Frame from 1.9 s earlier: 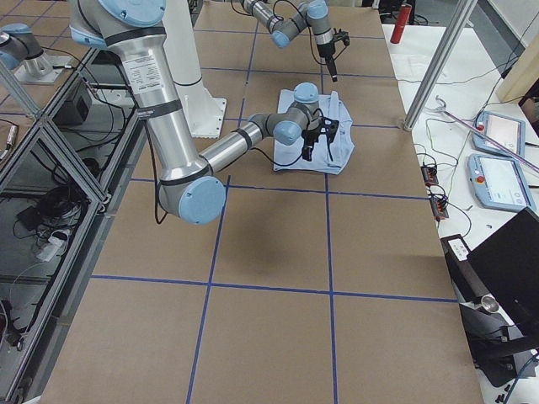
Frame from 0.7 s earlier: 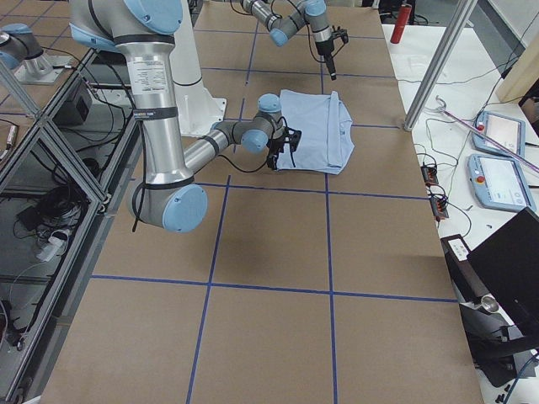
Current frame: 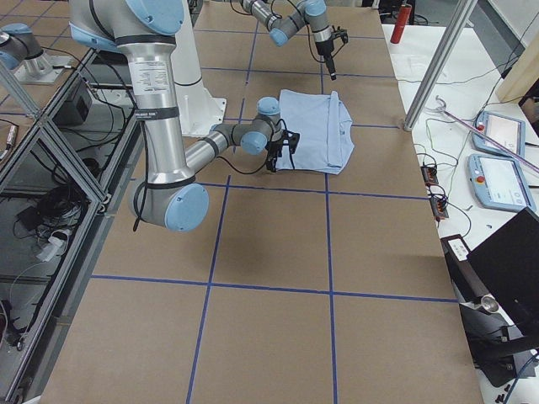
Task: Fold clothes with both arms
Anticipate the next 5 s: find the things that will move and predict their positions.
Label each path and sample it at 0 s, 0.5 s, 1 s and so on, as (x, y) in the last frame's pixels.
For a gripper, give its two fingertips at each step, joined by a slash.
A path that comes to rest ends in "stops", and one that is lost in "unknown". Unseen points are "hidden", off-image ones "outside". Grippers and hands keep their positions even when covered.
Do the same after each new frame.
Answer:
light blue shirt: (313, 132) (310, 133) (307, 134) (302, 136) (282, 142) (261, 148) (252, 151) stops
robot's left gripper: (330, 72)/(333, 80) (330, 72)/(333, 80) (330, 72)/(332, 80) (330, 70)/(332, 78) (328, 69)/(331, 77) (328, 68)/(330, 75) (324, 69)/(326, 76) (301, 80)/(304, 86) (281, 89)/(286, 97) (262, 96)/(269, 105) (262, 98)/(269, 107)
robot's right gripper: (279, 157)/(273, 172) (278, 163)/(276, 170) (277, 166)/(277, 166) (258, 164)/(258, 164) (223, 162)/(223, 162) (194, 161)/(193, 161) (204, 151)/(200, 161) (254, 130)/(246, 148) (285, 122)/(280, 141) (290, 120)/(284, 140) (292, 120)/(286, 140)

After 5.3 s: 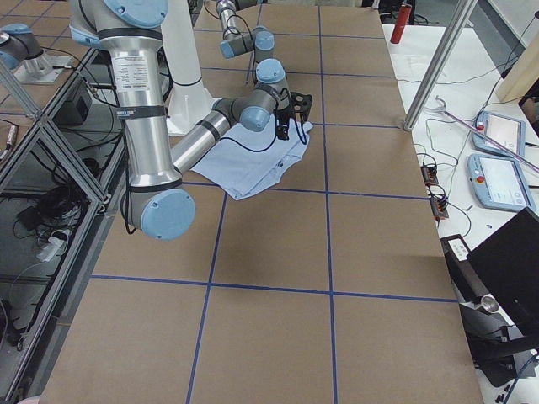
light blue shirt: (252, 151) (252, 151) (255, 148) (258, 146) (269, 140) (287, 130) (300, 126) (312, 123) (318, 121) stops
robot's left gripper: (259, 100)/(265, 109) (258, 103)/(263, 110) (261, 105)/(263, 109) (266, 105)/(266, 105) (291, 97)/(291, 98) (316, 94)/(316, 94) (342, 92)/(342, 92) (358, 91)/(358, 91) (361, 86)/(365, 91) (354, 82)/(359, 90) (340, 78)/(344, 86)
robot's right gripper: (293, 119)/(287, 139) (293, 119)/(287, 139) (293, 119)/(287, 139) (293, 120)/(287, 140) (293, 120)/(286, 140) (293, 120)/(287, 140) (292, 120)/(286, 140) (293, 119)/(287, 139) (296, 123)/(289, 143) (294, 130)/(288, 148) (290, 128)/(289, 143)

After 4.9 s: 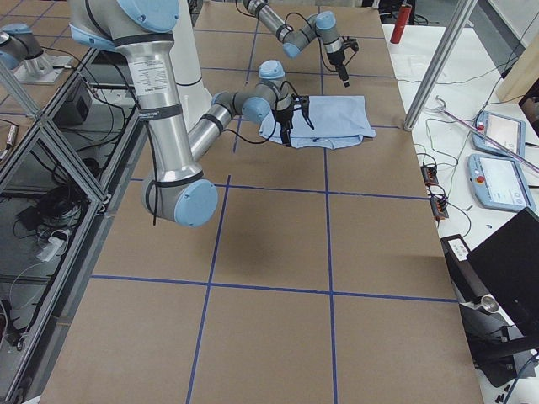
robot's left gripper: (343, 79)/(347, 87) (330, 73)/(334, 80) (319, 67)/(322, 73) stops
robot's right gripper: (291, 130)/(289, 147) (285, 122)/(286, 136) (273, 117)/(278, 129) (268, 117)/(275, 126) (268, 120)/(276, 127) (266, 122)/(273, 126) (265, 124)/(270, 127) (268, 127)/(270, 128) (271, 128)/(272, 128) (278, 133)/(278, 133) (270, 147)/(270, 147)

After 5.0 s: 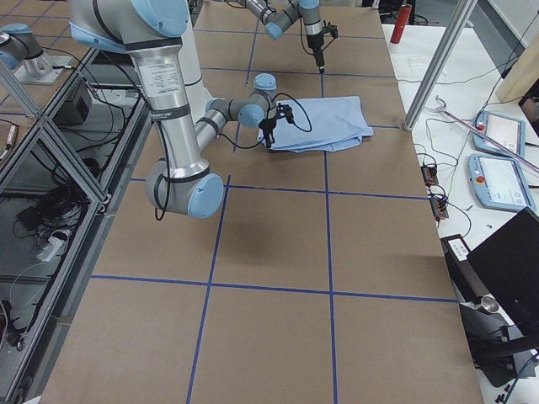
light blue shirt: (314, 125) (310, 128) (305, 131) stops
robot's left gripper: (318, 66)/(321, 73) (318, 67)/(322, 74) (317, 68)/(320, 75) (295, 83)/(299, 89) (274, 97)/(282, 103) (265, 102)/(275, 108) (256, 102)/(266, 110) (249, 104)/(259, 112) (249, 104)/(259, 112) (245, 105)/(254, 112) (244, 106)/(253, 112)
robot's right gripper: (269, 147)/(269, 147) (258, 147)/(259, 150) (272, 138)/(273, 152) (291, 126)/(291, 143) (294, 123)/(293, 140) (294, 121)/(293, 138) (292, 117)/(291, 134) stops

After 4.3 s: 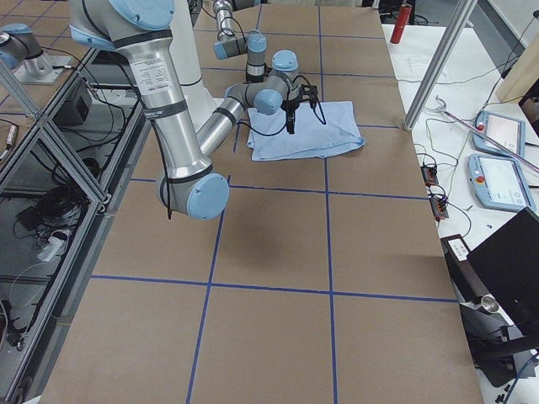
robot's left gripper: (247, 105)/(257, 112) (244, 105)/(253, 112) (245, 106)/(253, 112) (247, 108)/(251, 111) (247, 107)/(249, 109) (246, 107)/(250, 109) (246, 107)/(250, 109) (246, 108)/(248, 110) (247, 107)/(247, 107) (246, 102)/(246, 102) (245, 101)/(246, 101)
robot's right gripper: (292, 116)/(292, 133) (292, 115)/(292, 133) (294, 115)/(293, 133) (294, 115)/(293, 133) (294, 115)/(293, 133) (294, 115)/(293, 133) (294, 115)/(294, 133) (294, 115)/(294, 133) (294, 115)/(293, 133) (286, 117)/(281, 134) (273, 122)/(265, 136)

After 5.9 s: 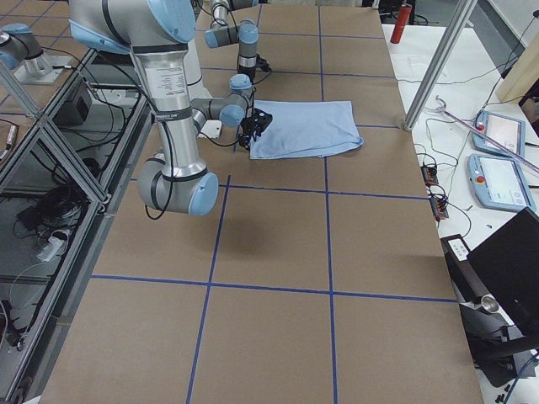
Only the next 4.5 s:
light blue shirt: (303, 130) (303, 130) (303, 130) (303, 130) (303, 130) (302, 130) (303, 129) (303, 129) (299, 127) (292, 124)
robot's left gripper: (245, 101)/(245, 102) (245, 101)/(245, 102) (245, 101)/(245, 102) (245, 101)/(245, 102) (245, 101)/(245, 102) (244, 102)/(244, 102) (244, 102)/(244, 102) (244, 102)/(244, 102) (243, 99)/(244, 99) (231, 91)/(231, 91)
robot's right gripper: (257, 141)/(247, 153) (256, 146)/(246, 158) (255, 144)/(245, 156) (255, 145)/(246, 155) (255, 143)/(247, 152) (254, 145)/(249, 151) (254, 142)/(252, 146) (254, 143)/(253, 143) (252, 137)/(252, 138) (242, 124)/(242, 125)

